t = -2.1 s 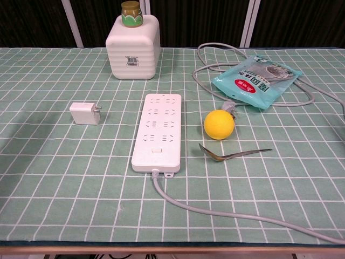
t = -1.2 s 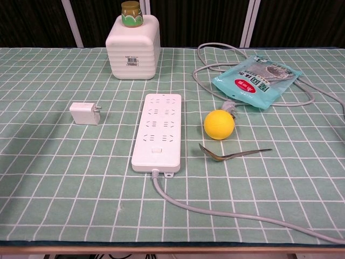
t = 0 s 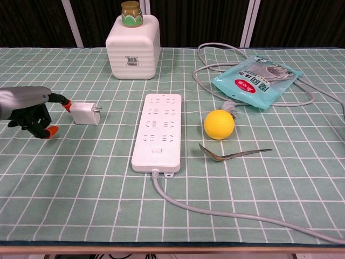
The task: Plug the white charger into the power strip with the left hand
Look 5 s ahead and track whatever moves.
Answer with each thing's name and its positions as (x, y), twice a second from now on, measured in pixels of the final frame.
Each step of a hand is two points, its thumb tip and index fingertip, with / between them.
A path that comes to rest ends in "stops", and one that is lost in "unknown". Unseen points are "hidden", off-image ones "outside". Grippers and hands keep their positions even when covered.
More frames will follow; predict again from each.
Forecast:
white charger: (85, 113) (95, 112) (103, 112) (107, 112) (107, 112) (107, 112) (108, 111) (112, 102) (120, 76) (137, 77) (142, 88)
left robot hand: (56, 129)/(72, 111) (68, 123)/(83, 104) (81, 116)/(96, 97) (84, 114)/(98, 91) (84, 113)/(94, 90) (96, 116)/(104, 98) (103, 116)/(110, 100) (108, 105)/(113, 91) (116, 79)/(123, 64) (134, 79)/(142, 65) (139, 90)/(148, 77)

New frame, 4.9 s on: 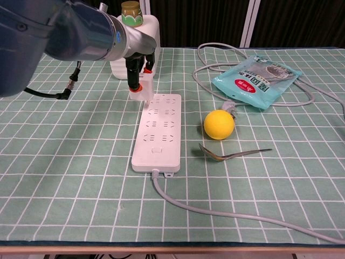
white charger: (141, 87) (146, 92) (148, 95) (150, 97) (150, 98) (153, 101) stops
left robot hand: (139, 89)/(147, 76) (143, 94)/(151, 81) (144, 97)/(154, 84) (146, 99)/(155, 86) (146, 101)/(155, 87) (150, 105)/(159, 90) (151, 106)/(161, 92) (151, 107)/(162, 93) (140, 105)/(167, 66) (182, 49)/(178, 42) (190, 52)/(190, 49)

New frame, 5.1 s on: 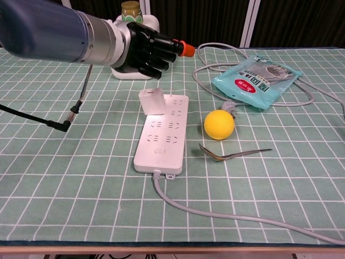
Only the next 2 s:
left robot hand: (191, 52)/(192, 50) (187, 65)/(189, 64) (194, 75)/(196, 74) (197, 77)/(199, 76) (182, 54)/(186, 39)

